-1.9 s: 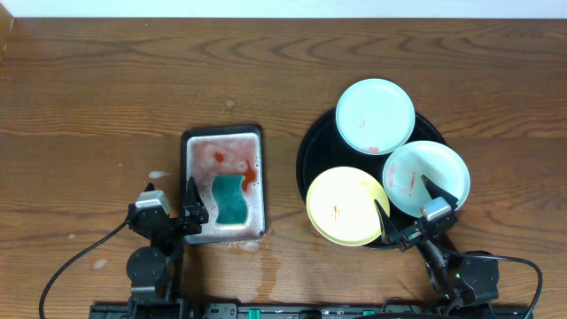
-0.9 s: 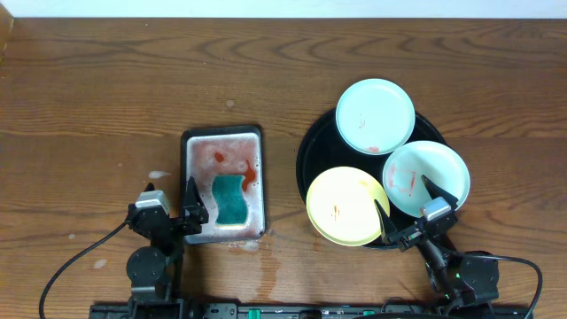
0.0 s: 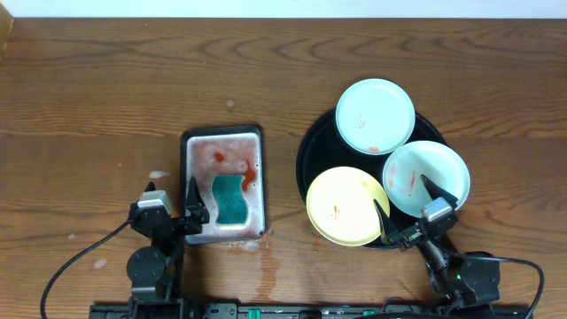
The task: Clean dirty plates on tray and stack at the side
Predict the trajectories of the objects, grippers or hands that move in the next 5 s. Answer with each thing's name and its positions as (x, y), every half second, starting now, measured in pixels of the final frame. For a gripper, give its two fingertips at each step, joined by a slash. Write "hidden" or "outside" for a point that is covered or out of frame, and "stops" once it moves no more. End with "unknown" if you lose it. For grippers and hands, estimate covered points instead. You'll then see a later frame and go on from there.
yellow plate: (347, 206) (347, 206) (347, 206) (347, 206) (347, 206) (347, 206) (343, 199) (337, 185) (341, 185) stops
green and yellow sponge: (229, 200) (229, 200) (229, 200) (229, 200) (230, 201) (228, 197) (229, 192) (243, 189) (281, 171) (319, 163) (335, 172)
robot's left gripper: (156, 182)/(194, 179) (164, 172)/(202, 173) (172, 178)/(209, 169) (213, 196)/(240, 191) (228, 203)/(232, 202) (225, 198)/(227, 198) (226, 192)/(228, 192) (236, 192)/(238, 192) (266, 183)/(268, 183) (318, 162)/(320, 162) (340, 185)/(342, 186)
robot's right gripper: (376, 199)/(420, 177) (385, 188)/(432, 164) (368, 160)/(408, 146) (374, 172)/(409, 175) (378, 188)/(405, 193) (376, 209)/(392, 212) (376, 211)/(386, 213) (379, 179)/(379, 179) (375, 188)/(385, 188) (378, 197)/(383, 198) (378, 195)/(378, 195)

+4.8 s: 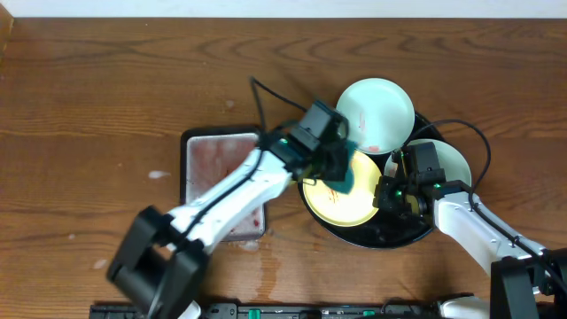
yellow plate: (343, 187) (342, 186) (342, 187) (341, 188) (341, 188) (341, 187) (351, 181) (360, 167) (360, 155) (363, 152) (369, 155)
green and yellow sponge: (340, 167) (326, 178) (338, 182) (349, 186) (328, 184) (294, 166) (248, 177) (229, 190) stops
robot's left gripper: (341, 167)/(343, 167) (320, 189)/(322, 189) (337, 173)/(339, 173) (360, 192)/(362, 192) (308, 182)/(309, 182) (294, 163)/(296, 163) (233, 165)/(235, 164) (214, 175)/(234, 172) (192, 174)/(229, 167) (182, 183)/(225, 175) (182, 183)/(225, 174)
robot's right gripper: (378, 195)/(378, 195) (378, 195)/(378, 195) (377, 195)/(377, 195) (378, 194)/(378, 194) (377, 194)/(377, 194) (373, 192)/(378, 193) (385, 189)/(385, 189) (412, 159)/(412, 159) (397, 151)/(397, 151) stops

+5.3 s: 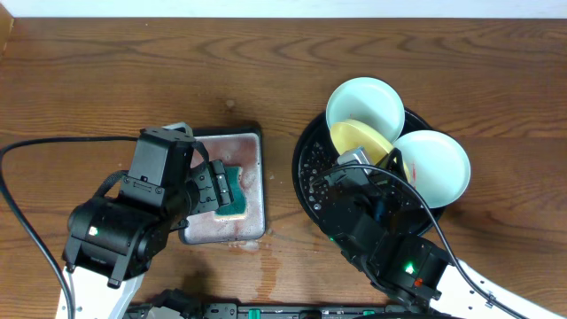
yellow plate: (369, 154) (369, 154) (355, 169) (476, 129) (515, 168) stops
pale green plate: (427, 169) (427, 169) (427, 169) (427, 169) (427, 169) (427, 169) (429, 166) (399, 179) (363, 199) stops
robot's left gripper: (182, 183)/(225, 174) (182, 183)/(225, 174) (182, 183)/(226, 174) (182, 183)/(226, 174) (182, 183)/(226, 174) (182, 183)/(226, 174) (182, 183)/(226, 174) (182, 183)/(226, 174) (180, 182)/(228, 172) (192, 190)/(229, 180) (224, 196)/(236, 193)
robot's right gripper: (396, 152)/(396, 152) (396, 152)/(396, 152) (396, 162)/(396, 162) (518, 160)/(518, 160) (542, 192)/(544, 203) (468, 150)/(488, 164) (468, 171)/(473, 174) (468, 187)/(468, 187) (402, 201)/(407, 202) (403, 167)/(417, 168) (397, 178)/(410, 178)

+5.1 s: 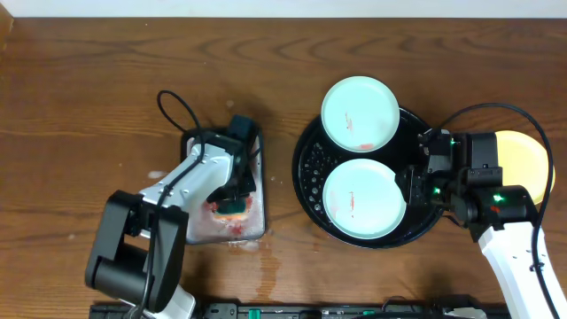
pale green plate: (364, 199) (364, 199) (364, 199) (364, 199) (364, 199) (359, 198) (354, 198) stops
green and yellow sponge: (230, 195) (228, 197) (229, 200) (230, 200) (239, 179) (292, 171) (342, 183) (341, 190) (346, 187) (359, 190) (338, 190)
robot's left gripper: (226, 197)/(236, 194) (225, 199)/(228, 198) (219, 200)/(244, 194) (224, 204)/(235, 202) (229, 187)/(231, 187) (305, 161)/(308, 162) (351, 190)/(353, 190) (319, 193)/(321, 193) (357, 185)/(359, 185) (371, 195)/(373, 196) (322, 193)/(325, 193)
robot's right gripper: (397, 178)/(410, 178) (397, 179)/(410, 179) (399, 179)/(412, 179) (400, 179)/(413, 180) (414, 182)/(428, 185) (397, 193)/(405, 194) (391, 196)/(391, 196) stops

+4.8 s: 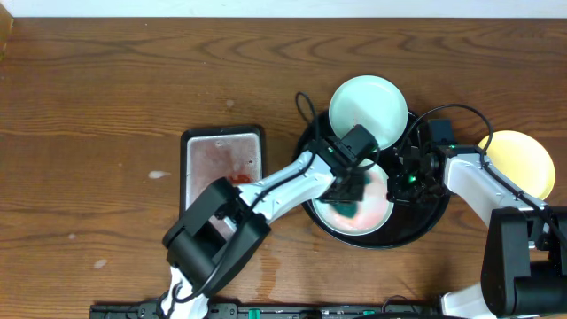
pale green plate: (353, 197) (352, 196) (362, 183) (359, 173) (361, 165) (372, 161) (375, 159) (375, 159) (406, 151) (459, 133) (508, 163)
green and yellow sponge: (349, 194) (322, 184) (254, 174) (238, 188) (227, 196) stops
robot's left gripper: (345, 197)/(347, 198) (312, 184)/(314, 184) (240, 177)/(243, 176) (216, 188)/(233, 185) (198, 190)/(233, 182) stops
robot's right gripper: (390, 197)/(390, 197) (389, 195)/(389, 195) (402, 182)/(402, 182) (408, 166)/(408, 166) (396, 163)/(396, 163) (401, 158)/(401, 158) (401, 158)/(401, 158) (401, 158)/(401, 158) (438, 149)/(438, 149) (490, 150)/(490, 150) (551, 198)/(553, 201)

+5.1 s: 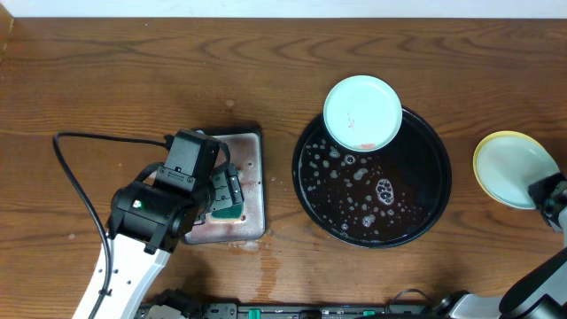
pale green plate: (362, 113) (362, 113) (365, 113) (368, 136) (370, 181) stops
green and yellow sponge: (226, 198) (226, 198) (226, 198) (226, 198) (226, 198) (226, 198) (229, 199) (233, 201) (244, 191) (292, 174) (346, 175)
robot's left gripper: (194, 190)/(234, 181) (194, 190)/(234, 181) (194, 190)/(234, 181) (194, 190)/(234, 181) (194, 190)/(234, 181) (193, 185)/(231, 177) (225, 193)/(236, 192) (231, 195)/(234, 195) (241, 189)/(243, 189) (281, 161)/(283, 161) (353, 168)/(356, 168)
robot's right gripper: (545, 193)/(554, 207) (423, 116)/(441, 119) (398, 119)/(400, 119) (408, 134)/(408, 134) (406, 186)/(414, 191) (403, 156)/(418, 158) (407, 173)/(423, 175) (413, 172)/(430, 175) (393, 182)/(400, 182) (384, 179)/(391, 180) (405, 177)/(417, 179)

